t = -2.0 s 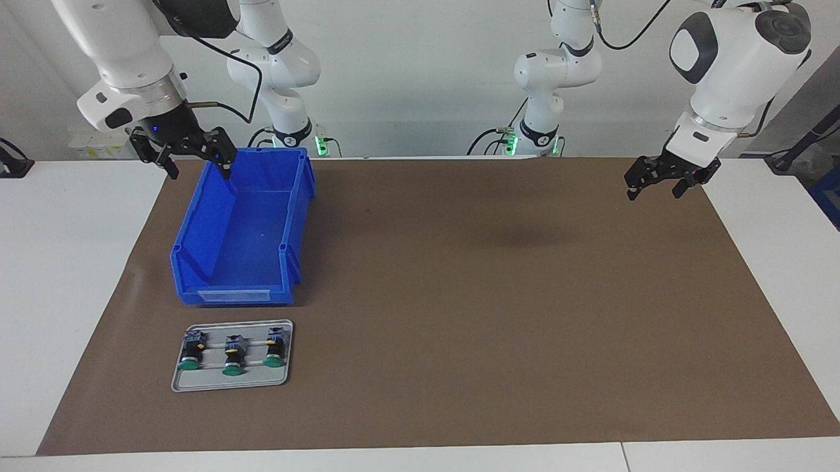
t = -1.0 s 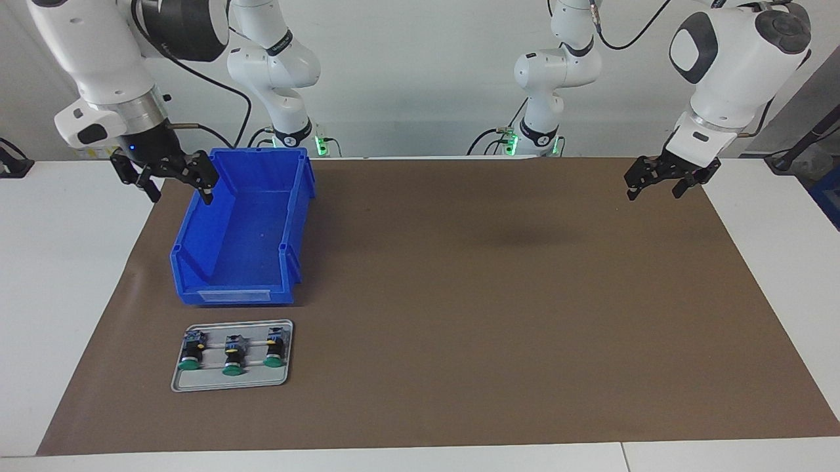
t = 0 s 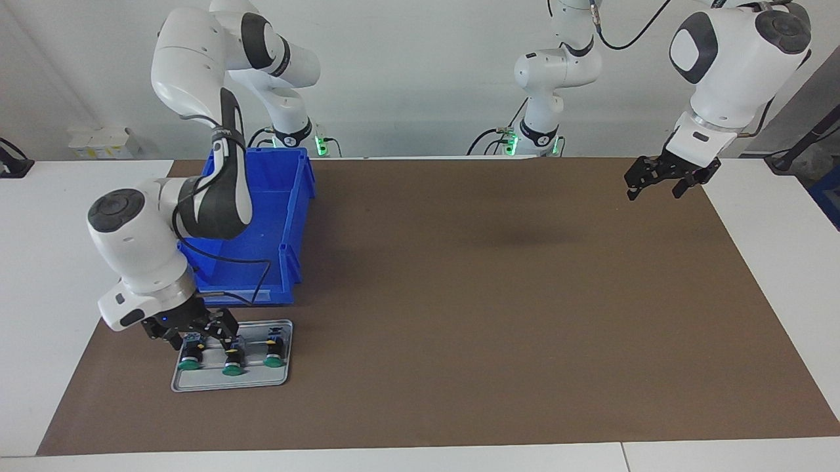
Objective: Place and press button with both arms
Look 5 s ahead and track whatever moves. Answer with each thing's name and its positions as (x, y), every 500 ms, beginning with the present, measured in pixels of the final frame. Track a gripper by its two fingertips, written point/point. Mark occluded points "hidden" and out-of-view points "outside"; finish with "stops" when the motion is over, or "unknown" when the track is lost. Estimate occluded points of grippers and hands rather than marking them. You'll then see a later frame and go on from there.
green-capped push button: (235, 355) (235, 355) (235, 355) (223, 353) (264, 332) (346, 305) (454, 278) (490, 282) (500, 281) stops
robot's right gripper: (193, 358)/(237, 357) (213, 359)/(253, 357) (228, 357)/(242, 356) (218, 353)/(231, 356) (283, 318)/(291, 327) (377, 288)/(381, 299) (457, 278)/(460, 289) (493, 280)/(496, 289) (499, 280)/(503, 288) (498, 274)/(508, 291) (464, 273)/(483, 294)

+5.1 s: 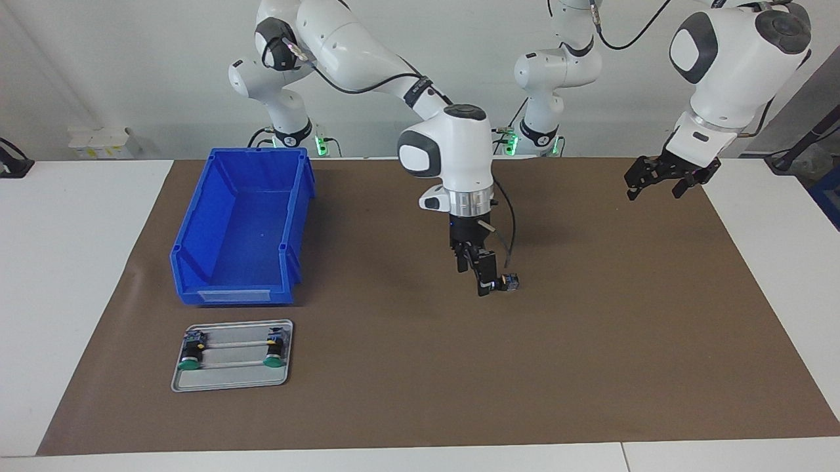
robot's left gripper: (634, 196)/(677, 193) (639, 195)/(680, 191) (618, 177)/(659, 179) (584, 182)/(622, 202) (543, 194)/(564, 220) (515, 196)/(523, 222) (501, 219)/(509, 244) (496, 246)/(507, 270) (491, 261)/(503, 286) (489, 268)/(502, 293) (488, 266)/(503, 295)
robot's right gripper: (448, 274)/(469, 295) (346, 274)/(378, 293) (241, 254)/(283, 266) (185, 194)/(231, 205) (178, 171)/(226, 178) (197, 173)/(244, 179) stops

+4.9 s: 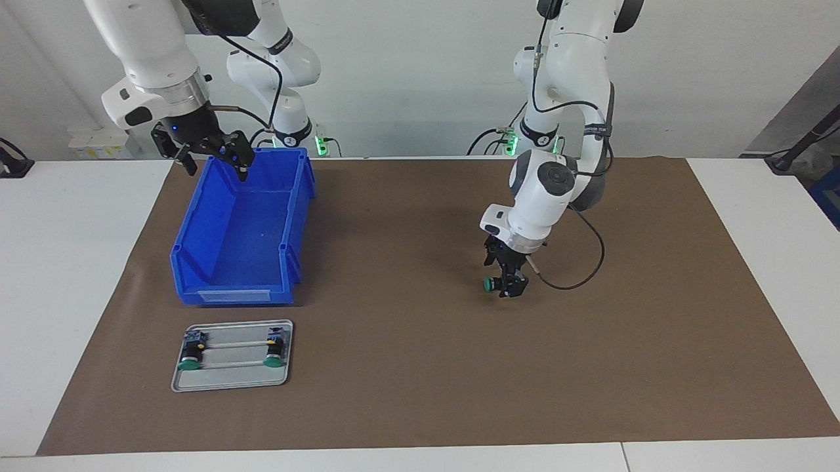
green-capped push button: (501, 283) (501, 284) (501, 284) (500, 284) (500, 283) (503, 284) (505, 284) (512, 284) (527, 281) (515, 279) (496, 277)
robot's left gripper: (488, 267)/(502, 295) (486, 265)/(501, 295) (484, 266)/(498, 295) (482, 267)/(494, 294) (481, 272)/(490, 292) (482, 277)/(488, 289) (485, 278)/(491, 290) (493, 282)/(501, 295) (508, 277)/(516, 291) (513, 270)/(520, 285) (486, 268)/(493, 283)

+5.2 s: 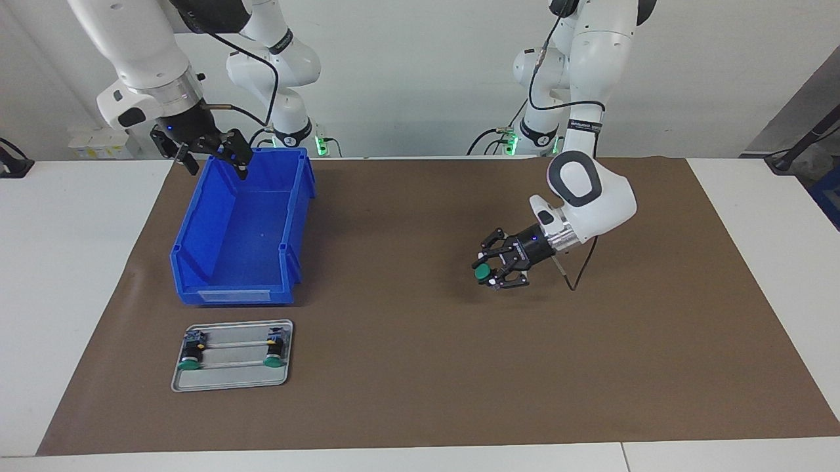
green-capped push button: (490, 277) (473, 282) (481, 292) (484, 287) (485, 272) (490, 260) (497, 258) (499, 258) (501, 258) (505, 258) (511, 258)
robot's left gripper: (475, 269)/(482, 284) (454, 277)/(460, 292) (470, 287)/(477, 302) (468, 277)/(473, 292) (471, 261)/(475, 275) (480, 248)/(483, 261) (486, 247)/(490, 260) (487, 247)/(491, 261) (491, 247)/(496, 261) (495, 248)/(499, 261) (502, 253)/(508, 266)

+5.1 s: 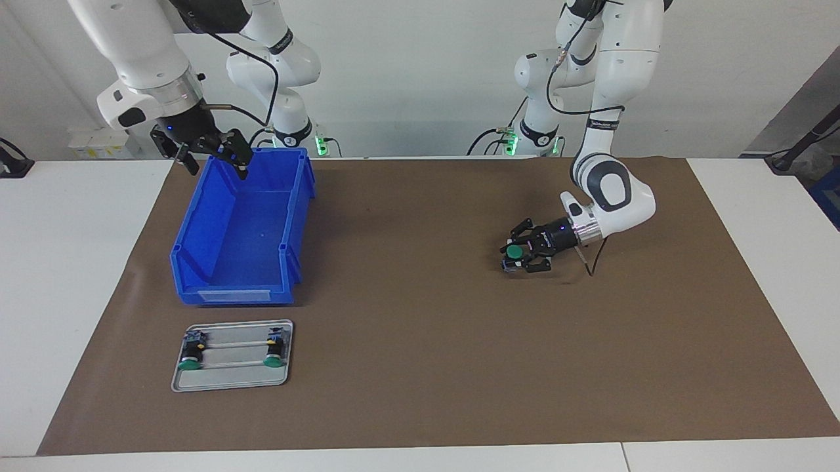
robot's left gripper: (502, 253)/(508, 266) (502, 251)/(509, 268) (504, 249)/(514, 273) (507, 246)/(519, 275) (528, 246)/(540, 276) (604, 235)/(620, 269) (577, 216)/(605, 245) (523, 220)/(558, 227) (501, 230)/(514, 230) (510, 242)/(511, 242) (522, 247)/(522, 247)

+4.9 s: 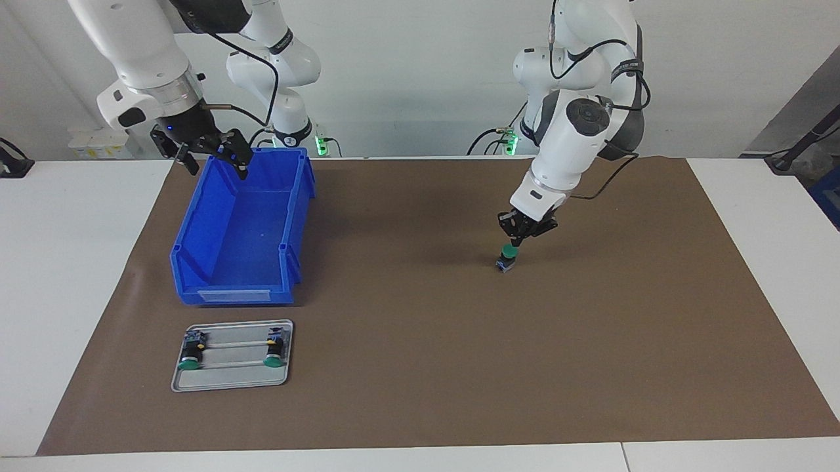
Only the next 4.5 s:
robot's left gripper: (522, 246)/(522, 246) (520, 255)/(520, 255) (517, 261)/(517, 261) (518, 261)/(518, 261) (517, 263)/(517, 263) (516, 264)/(516, 264) (521, 267)/(521, 267) (522, 261)/(522, 261) (515, 257)/(516, 258) (515, 256)/(515, 256)

